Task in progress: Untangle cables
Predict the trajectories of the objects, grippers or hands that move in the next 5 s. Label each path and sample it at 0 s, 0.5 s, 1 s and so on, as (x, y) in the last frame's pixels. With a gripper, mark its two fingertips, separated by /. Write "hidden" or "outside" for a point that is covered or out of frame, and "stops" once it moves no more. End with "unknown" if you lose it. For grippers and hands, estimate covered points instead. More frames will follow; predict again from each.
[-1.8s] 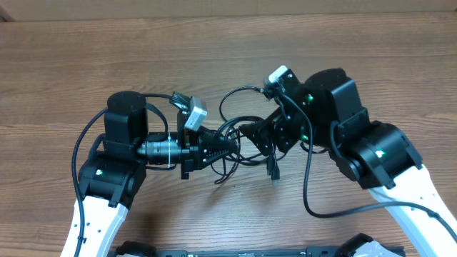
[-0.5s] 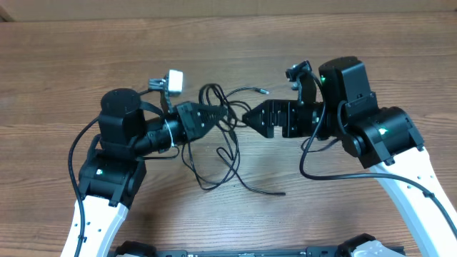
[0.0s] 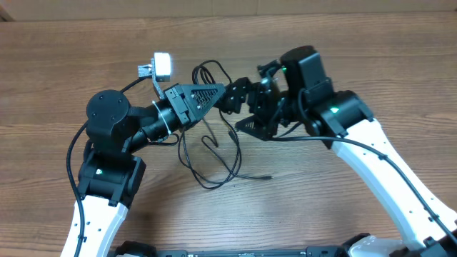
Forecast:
black cable with silver plug: (217, 121) (217, 119) (200, 104) (203, 108) (207, 113) stops
long black cable: (218, 139) (215, 134) (181, 100) (190, 113) (199, 125) (204, 133) stops
short black USB cable: (211, 121) (211, 114) (166, 71) (185, 86) (204, 100) (216, 109) stops
robot's left gripper: (224, 88)/(224, 88) (221, 75)/(221, 75) (160, 45)/(160, 45) (180, 88)/(188, 75) (157, 151)/(181, 128) (110, 157)/(149, 144) (110, 159)/(148, 146) (113, 153)/(151, 141) (91, 128)/(138, 130) (112, 123)/(156, 142) (118, 119)/(160, 139)
robot's right gripper: (212, 106)/(234, 126) (221, 122)/(225, 124) (312, 105)/(333, 122) (325, 104)/(347, 123) (324, 104)/(348, 122) (259, 110)/(290, 112) (195, 131)/(222, 127) (182, 136)/(209, 132) (174, 126)/(200, 128) (151, 145)/(176, 144) (150, 148)/(169, 149)

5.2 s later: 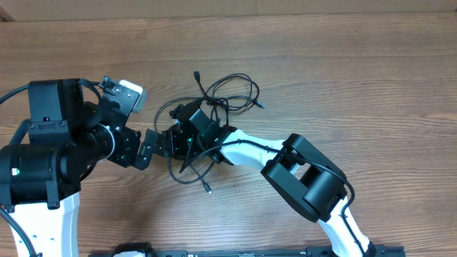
black cable with silver plug: (208, 116) (208, 116) (208, 116) (207, 116) (257, 97) (307, 79) (359, 68) (410, 96) (438, 140) (441, 143) (443, 146)
long black cable: (203, 134) (203, 134) (203, 134) (201, 133) (235, 132) (269, 130) (291, 128) stops
short black USB cable: (216, 109) (216, 109) (216, 109) (216, 109) (216, 116) (216, 123) (216, 127) stops
robot's right gripper: (152, 148)/(168, 148) (163, 122)/(187, 126) (148, 136)/(167, 140) (159, 141)/(159, 141) (191, 71)/(191, 71) (310, 11)/(310, 11) outside outside outside outside outside

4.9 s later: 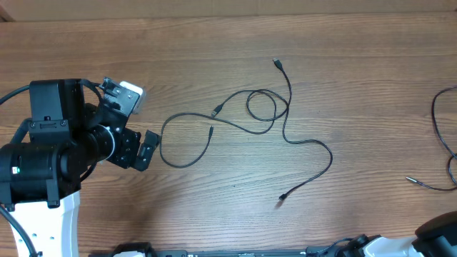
robot's right gripper: outside (442, 82)/outside (323, 99)/(355, 103) (280, 121)/(307, 119) (265, 129)/(282, 126) (276, 130)/(276, 130) (295, 95)/(295, 95) (318, 49)/(363, 50) (283, 103)/(316, 101) (274, 122)/(301, 119) (287, 124)/(290, 124)

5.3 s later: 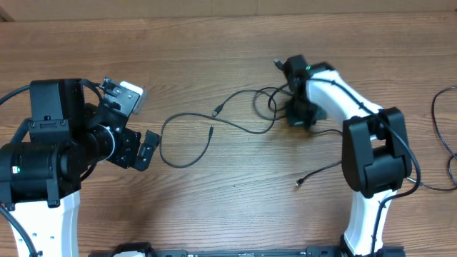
long black cable: (301, 121) (396, 50) (435, 106) (423, 101) stops
short black USB cable: (216, 127) (216, 127) (216, 127) (216, 127) (216, 127) (216, 127) (216, 127) (217, 127) (217, 125) (214, 116) (214, 116)
robot's right gripper: (305, 122)/(305, 122) (456, 11)/(456, 11) outside outside (392, 27)/(424, 51) (265, 109)/(295, 102) (220, 134)/(238, 116) (223, 126)/(224, 125) (232, 116)/(232, 116) (236, 89)/(236, 89) (228, 111)/(241, 100)

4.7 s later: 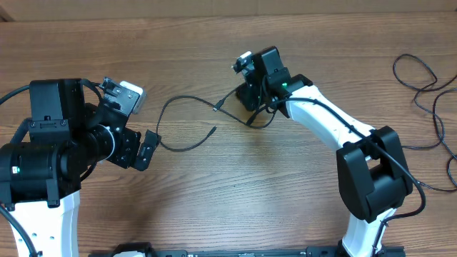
short black USB cable: (214, 116) (214, 116) (214, 116) (256, 107) (294, 99) (294, 99) (294, 99) (294, 99) (293, 99) (306, 93) (350, 99)
robot's right gripper: (239, 94)/(250, 87) (226, 114)/(238, 104) (221, 111)/(224, 109) (276, 65)/(276, 65) outside (341, 54)/(373, 63) (290, 84)/(315, 101) (284, 89)/(307, 107) (273, 89)/(286, 101) (293, 81)/(293, 81) (434, 50)/(434, 50)

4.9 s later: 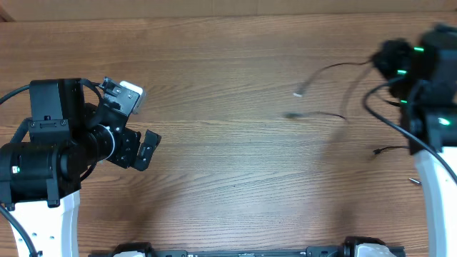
short black USB cable: (336, 89) (407, 139) (423, 172) (414, 181) stops
robot's right gripper: (395, 47)/(395, 47) outside outside outside (331, 89)/(361, 105) (311, 99)/(350, 103) (311, 99)/(350, 103) (315, 71)/(356, 77) (317, 107)/(351, 102) (319, 135)/(351, 132) (321, 145)/(354, 143)

